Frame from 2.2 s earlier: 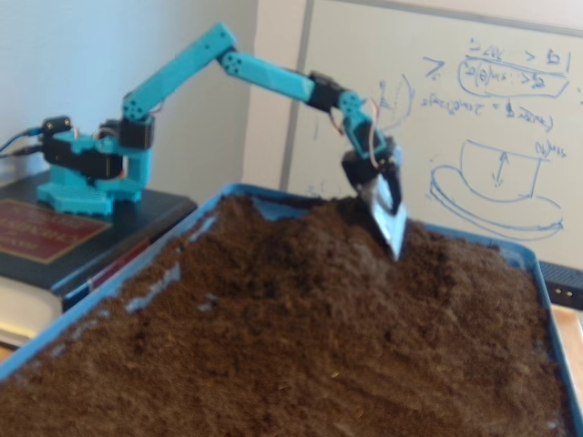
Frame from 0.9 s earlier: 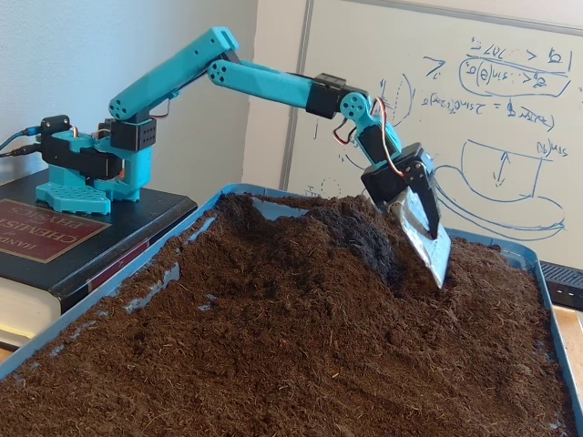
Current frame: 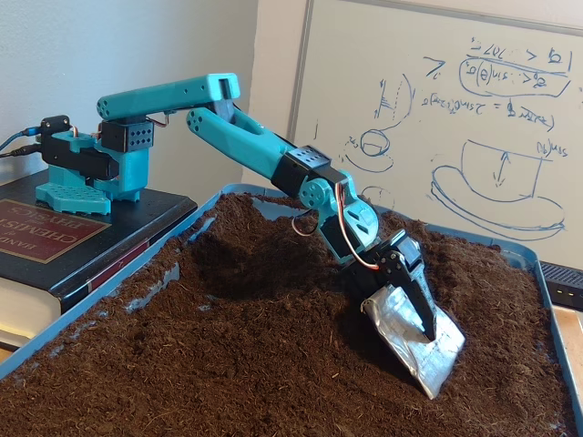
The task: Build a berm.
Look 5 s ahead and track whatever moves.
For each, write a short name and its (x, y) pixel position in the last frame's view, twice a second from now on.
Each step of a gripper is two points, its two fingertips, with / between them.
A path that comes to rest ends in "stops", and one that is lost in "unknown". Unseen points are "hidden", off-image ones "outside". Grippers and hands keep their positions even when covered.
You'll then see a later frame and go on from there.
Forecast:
silver metal scoop: (414, 337) (392, 321) (369, 305) (347, 290) (348, 270) (365, 267) (385, 278) (405, 289) (387, 270) (368, 252) (350, 233)
brown soil mound: (323, 259) (322, 261) (320, 263) (316, 265) (313, 265) (312, 265) (312, 265) (312, 265) (311, 265) stops
black robot gripper: (432, 341)/(420, 339) (408, 326)/(396, 325) (384, 312)/(373, 311) (361, 300)/(350, 297) (360, 281)/(350, 279) (379, 276)/(368, 275) (399, 284)/(389, 284) (420, 292)/(409, 293) (401, 274)/(390, 275) (381, 256)/(371, 257) (362, 239)/(352, 239)

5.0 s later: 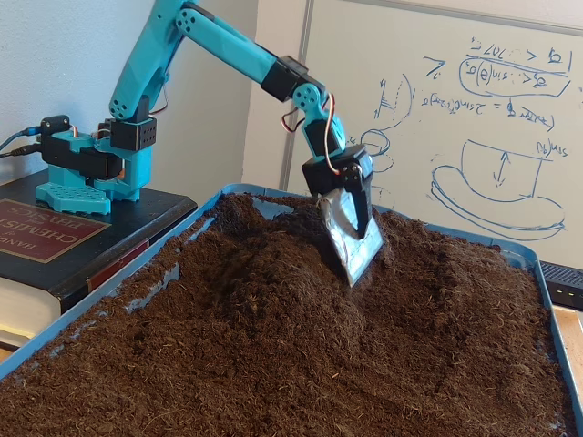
silver metal scoop: (350, 233) (378, 239) (406, 245) (392, 253) (377, 255) (358, 246) (326, 200) (275, 151) (202, 186) (202, 230) (210, 244)
black robot gripper: (362, 239)/(352, 239) (390, 243)/(380, 245) (419, 248)/(409, 250) (404, 257)/(394, 259) (390, 261)/(380, 262) (370, 252)/(360, 252) (336, 207)/(326, 208) (285, 161)/(275, 160) (214, 197)/(204, 195) (211, 239)/(202, 237) (222, 254)/(212, 251)

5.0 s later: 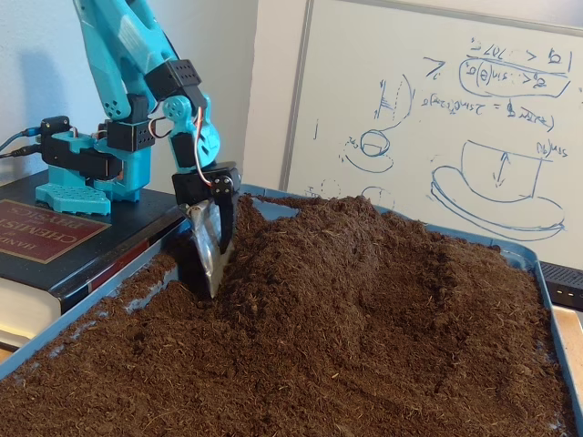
silver metal scoop: (210, 244) (224, 243) (253, 216) (281, 189) (285, 170) (281, 153) (249, 180) (217, 208) (230, 217) (246, 218) (268, 206)
brown soil mound: (305, 263) (308, 262) (312, 261) (317, 261) stops
black robot gripper: (222, 254)/(212, 251) (239, 257)/(228, 254) (268, 227)/(256, 228) (297, 198)/(285, 201) (299, 174)/(288, 179) (294, 152)/(284, 158) (261, 182)/(251, 186) (227, 212)/(218, 213) (242, 223)/(232, 224) (261, 226)/(250, 227) (287, 214)/(275, 217)

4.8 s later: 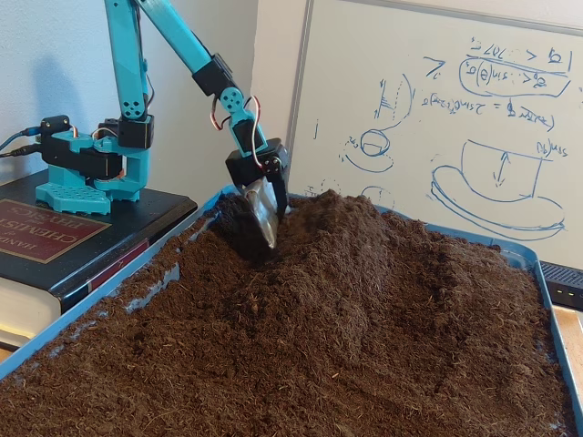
silver metal scoop: (263, 209) (275, 200) (303, 174) (282, 178) (252, 191) (199, 168) (191, 210) (191, 238) (215, 240) (239, 239) (263, 221)
black robot gripper: (281, 218)/(269, 220) (296, 208)/(283, 211) (317, 174)/(307, 180) (294, 178)/(284, 184) (265, 195)/(255, 198) (211, 178)/(201, 177) (203, 223)/(195, 218) (201, 249)/(193, 244) (225, 251)/(216, 248) (253, 252)/(242, 249) (276, 232)/(266, 231)

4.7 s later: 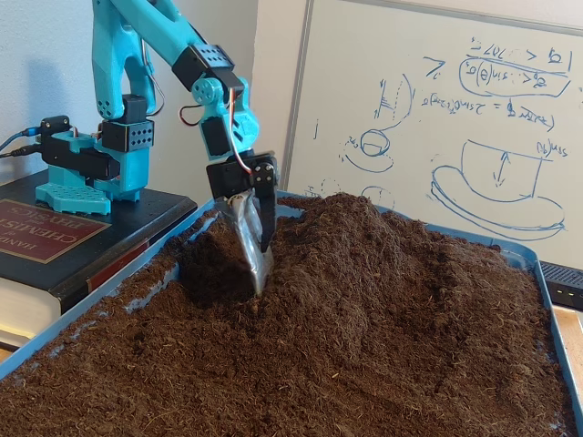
silver metal scoop: (249, 239) (272, 210) (289, 169) (332, 168) (383, 176) (410, 186) (410, 242) (399, 270) (398, 258) (388, 241) (376, 223)
black robot gripper: (263, 252)/(252, 250) (285, 219)/(275, 218) (303, 177)/(294, 181) (345, 175)/(336, 179) (395, 182)/(386, 184) (422, 191)/(412, 193) (423, 247)/(412, 248) (412, 273)/(401, 274) (410, 263)/(400, 264) (400, 246)/(390, 247) (387, 228)/(377, 229)

